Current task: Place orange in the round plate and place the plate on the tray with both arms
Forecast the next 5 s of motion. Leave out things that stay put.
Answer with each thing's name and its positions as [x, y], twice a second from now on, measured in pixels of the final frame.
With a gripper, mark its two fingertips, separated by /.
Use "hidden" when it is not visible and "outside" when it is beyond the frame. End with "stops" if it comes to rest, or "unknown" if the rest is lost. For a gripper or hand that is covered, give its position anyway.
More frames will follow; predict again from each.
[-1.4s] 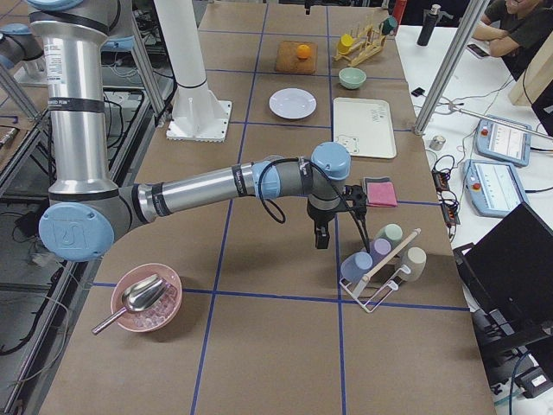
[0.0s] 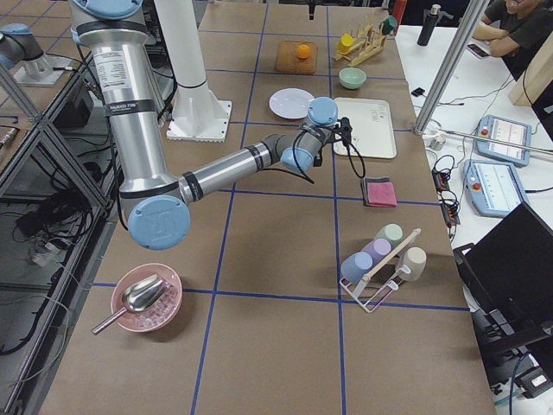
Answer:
orange: [303, 52] [303, 52] [303, 52] [303, 52] [303, 52] [303, 52] [303, 52] [303, 58] [302, 64] [297, 75] [289, 89]
left gripper: [312, 20]/[312, 17] [310, 31]/[310, 28] [309, 43]/[309, 39] [308, 50]/[308, 45] [308, 55]/[308, 50] [307, 57]/[308, 51] [306, 58]/[307, 52] [307, 64]/[307, 58] [307, 71]/[308, 65] [303, 81]/[304, 74] [296, 92]/[296, 86]
right gripper: [316, 167]/[317, 163] [306, 155]/[306, 151] [295, 143]/[295, 139] [291, 138]/[291, 134] [291, 137]/[291, 133] [290, 137]/[290, 132] [290, 137]/[290, 132] [291, 133]/[291, 129] [291, 130]/[291, 125] [291, 127]/[291, 121] [290, 124]/[290, 118]

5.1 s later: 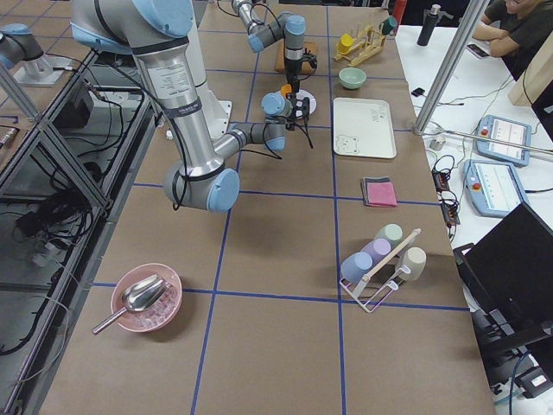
orange: [288, 91] [290, 95] [292, 100] [293, 101] [294, 97] [295, 92] [314, 82] [338, 83] [363, 106] [364, 112] [363, 116]
white round plate: [293, 103] [293, 103] [293, 103] [293, 103] [294, 99] [295, 96] [313, 86] [336, 86] [359, 108] [360, 114] [359, 119]
left gripper: [295, 93]/[295, 87] [299, 87]/[299, 81] [304, 80]/[304, 75] [310, 67]/[311, 62] [313, 60]/[314, 55] [316, 52]/[317, 48] [317, 47]/[318, 43] [318, 43]/[318, 40] [320, 41]/[320, 37] stops
right gripper: [289, 124]/[289, 118] [289, 122]/[289, 116] [289, 121]/[289, 115] [290, 118]/[290, 113] [290, 111]/[290, 107] [291, 104]/[291, 101] [305, 92]/[305, 89] [323, 90]/[324, 87] [342, 109]/[343, 105] [338, 117]/[338, 114] [331, 124]/[330, 120]

